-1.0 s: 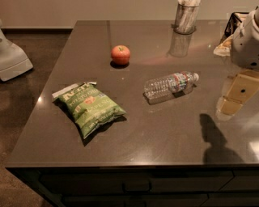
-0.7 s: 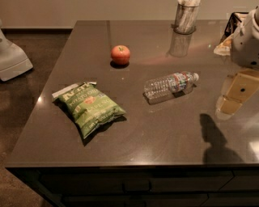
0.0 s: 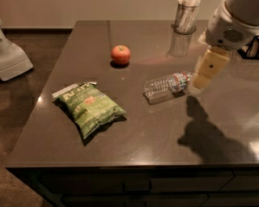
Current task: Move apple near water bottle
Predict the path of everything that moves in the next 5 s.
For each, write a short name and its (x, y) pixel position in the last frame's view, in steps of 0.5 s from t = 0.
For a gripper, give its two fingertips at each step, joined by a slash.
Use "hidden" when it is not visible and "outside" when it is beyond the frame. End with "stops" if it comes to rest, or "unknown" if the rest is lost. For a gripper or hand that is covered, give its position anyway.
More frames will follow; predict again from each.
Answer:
red apple: (121, 55) (121, 55) (121, 55) (121, 55) (121, 55) (121, 55) (121, 55) (121, 55) (121, 55) (132, 53) (145, 57)
robot gripper: (193, 92)/(200, 40) (175, 80)/(186, 36) (157, 68)/(172, 33) (141, 61)/(158, 32) (127, 65)/(144, 35) (116, 67)/(131, 38) (110, 68)/(123, 40) (108, 66)/(119, 44) (111, 61)/(118, 50) (122, 58)/(129, 46) (133, 62)/(141, 50)

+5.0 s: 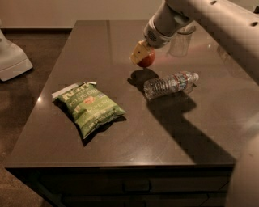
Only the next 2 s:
red apple: (145, 57) (154, 66) (159, 70) stops
robot gripper: (133, 62)/(141, 50) (141, 70)/(150, 58) (145, 74)/(155, 63) stops

